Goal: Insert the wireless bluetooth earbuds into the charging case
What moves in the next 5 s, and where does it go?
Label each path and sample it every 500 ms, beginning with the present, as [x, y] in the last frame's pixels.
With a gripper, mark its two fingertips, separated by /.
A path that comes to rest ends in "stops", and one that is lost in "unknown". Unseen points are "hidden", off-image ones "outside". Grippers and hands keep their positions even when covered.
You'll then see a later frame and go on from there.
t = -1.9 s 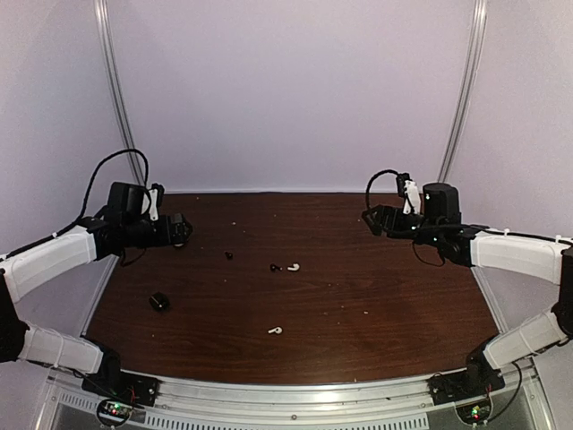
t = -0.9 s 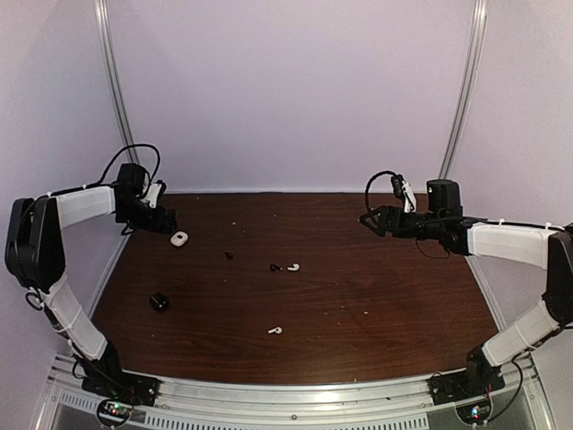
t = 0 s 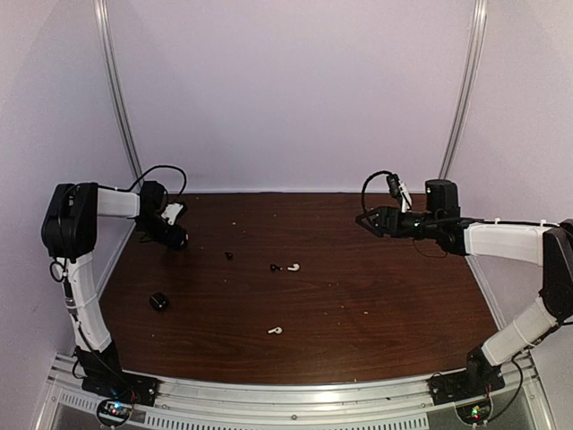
white charging case: [180, 238] [185, 234] [227, 225] [281, 226] [303, 234] [315, 236] [314, 236] [312, 235] [312, 238] [310, 243] [308, 244]
robot's left gripper: [172, 240]/[186, 246] [177, 238]/[187, 243] [223, 209]/[232, 221] [287, 225]/[293, 245] [303, 229]/[310, 251] [307, 228]/[314, 249] [306, 225]/[313, 246] [281, 218]/[298, 264] [276, 219]/[291, 264] [296, 234]/[305, 271] [299, 235]/[305, 259]
robot's right gripper: [357, 219]/[373, 221] [357, 219]/[373, 222] [356, 218]/[371, 220] [337, 243]/[348, 245] [319, 243]/[327, 244] [307, 237]/[311, 237] [305, 240]/[307, 241] [307, 241]/[309, 240] [311, 242]/[312, 242] [304, 248]/[304, 248] [300, 251]/[301, 251]

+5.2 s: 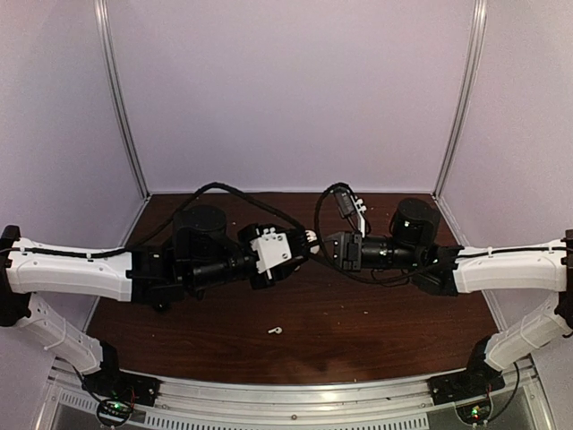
white charging case: [308, 243] [307, 238] [308, 238] [310, 238] [324, 240] [334, 243] [336, 251] [338, 255] [338, 253] [338, 255] [338, 257]
robot's left gripper: [298, 233]/[305, 256] [297, 228]/[305, 252] [299, 229]/[307, 253] [300, 229]/[308, 253] [290, 222]/[305, 266] [301, 223]/[312, 261] [325, 229]/[334, 256] [312, 215]/[323, 237] [322, 227]/[326, 255] [325, 227]/[330, 250] [316, 215]/[322, 238]
robot's right gripper: [300, 250]/[302, 250] [301, 249]/[302, 249] [301, 247]/[302, 248] [304, 247]/[304, 247] [315, 247]/[315, 246] [336, 254]/[337, 248] [335, 264]/[336, 258] [337, 269]/[338, 262] [336, 265]/[337, 258] [336, 264]/[337, 257] [338, 270]/[338, 263]

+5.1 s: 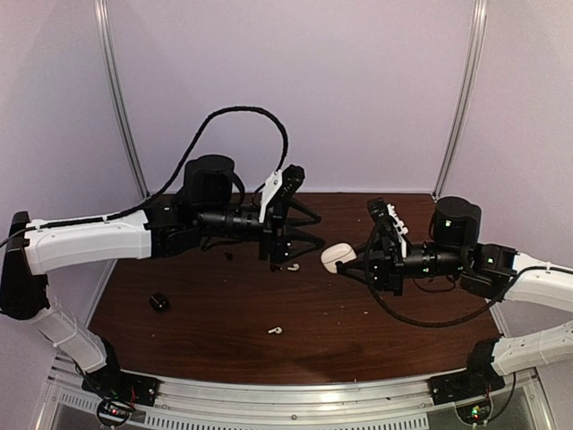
white charging case: [338, 258] [338, 253] [338, 254] [338, 254] [347, 250] [356, 249] [358, 251] [361, 255] [364, 257] [361, 252] [353, 242]
robot's left gripper: [321, 220]/[324, 245] [333, 232]/[335, 253] [330, 227]/[332, 245] [318, 217]/[323, 237] [278, 219]/[288, 231] [271, 294]/[278, 308] [280, 314]/[286, 328] [280, 323]/[284, 336] [277, 326]/[279, 334] [278, 295]/[281, 300] [278, 203]/[281, 208]
robot's right gripper: [338, 270]/[338, 262] [335, 266]/[336, 258] [336, 268]/[337, 260] [338, 270]/[339, 262] [351, 263]/[351, 254] [355, 265]/[355, 256] [359, 268]/[359, 259] [361, 273]/[361, 264] [363, 275]/[363, 265] [365, 269]/[366, 259] [350, 258]/[352, 249]

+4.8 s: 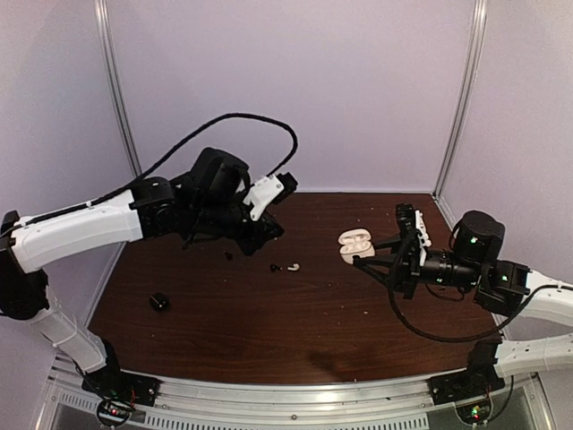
white charging case: [356, 246] [348, 233] [349, 227] [348, 227] [349, 227] [350, 228] [353, 229] [356, 229] [358, 231] [369, 229] [380, 230]
white earbud: hidden [293, 203] [323, 213] [342, 219] [350, 220] [358, 220] [361, 224] [362, 226] [364, 230] [375, 229] [386, 230]
robot's left gripper: [279, 228]/[282, 232] [292, 196]/[295, 202] [326, 209]/[328, 216] [343, 212]/[345, 219] [351, 215]/[354, 222] [359, 217]/[362, 223] [361, 221]/[364, 227] [362, 222]/[366, 233] [353, 221]/[363, 243] [316, 198]/[330, 221] [273, 197]/[288, 212]
robot's right gripper: [354, 263]/[356, 253] [343, 251]/[346, 240] [344, 241]/[347, 231] [341, 243]/[344, 232] [341, 241]/[344, 231] [342, 242]/[345, 232] [347, 245]/[350, 235] [349, 245]/[351, 235] [351, 247]/[354, 238] [362, 243]/[365, 235] [375, 244]/[377, 236]

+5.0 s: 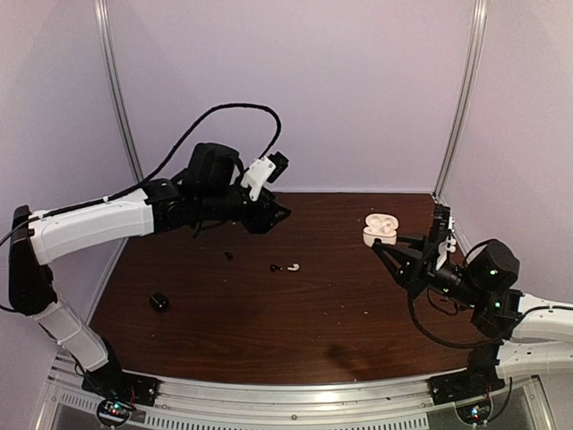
white charging case: [381, 230] [378, 236] [377, 238] [377, 239] [373, 241] [369, 244] [369, 244] [372, 243] stops
white earbud: [387, 230] [384, 235] [383, 237] [382, 238] [379, 240] [375, 243] [375, 243] [378, 241] stops
white earbud: [294, 267] [294, 267] [294, 267] hidden [271, 291] [240, 321] stops
robot's left gripper: [274, 199]/[289, 214] [286, 247]/[296, 260] [298, 256]/[307, 268] [297, 267]/[302, 273] [282, 286]/[284, 289] [242, 320]/[245, 324] [234, 315]/[240, 323] [239, 313]/[245, 322] [238, 314]/[243, 322] [238, 317]/[243, 325] [239, 320]/[242, 323]
robot's right gripper: [374, 245]/[377, 237] [372, 250]/[375, 243] [371, 252]/[375, 244] [371, 252]/[375, 245] [367, 257]/[370, 249] [364, 259]/[367, 251] [364, 258]/[367, 251] [368, 256]/[371, 249] stops

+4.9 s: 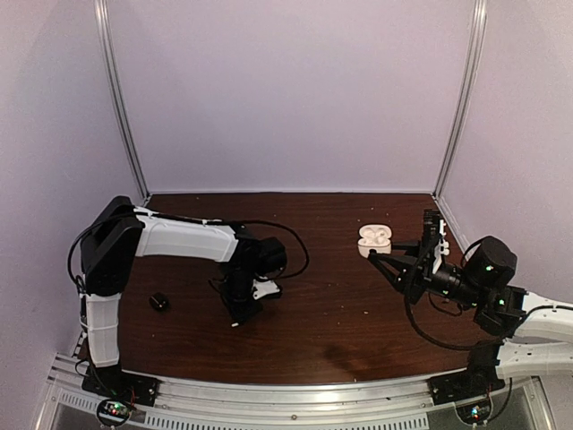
white charging case: [375, 241] [375, 240] [378, 227] [375, 217] [371, 219] [367, 220] [366, 220] [365, 220] [367, 218] [369, 218] [364, 230]
white earbud: [381, 240] [381, 239] [385, 228] [381, 219] [377, 222] [373, 223] [372, 223] [372, 223] [374, 220] [376, 221] [371, 232]
white earbud: [237, 322] [246, 302] [273, 231] [309, 204] [329, 199] [346, 210] [350, 210] [354, 210] [355, 210] [354, 211] [348, 225]
robot's left gripper: [239, 320]/[242, 324] [248, 300]/[250, 304] [269, 214]/[273, 218] [305, 196]/[308, 201] [325, 190]/[328, 196] [344, 205]/[347, 211] [349, 204]/[352, 210] [351, 204]/[354, 210] [352, 204]/[355, 210] [349, 203]/[357, 216] [326, 201]/[339, 244]
robot's right gripper: [370, 255]/[372, 248] [370, 255]/[373, 247] [372, 242]/[375, 234] [367, 231]/[371, 222] [363, 234]/[367, 224] [359, 236]/[363, 226] [357, 236]/[361, 226] [357, 236]/[361, 226] [359, 233]/[362, 224] [361, 233]/[365, 223] [362, 239]/[365, 230]

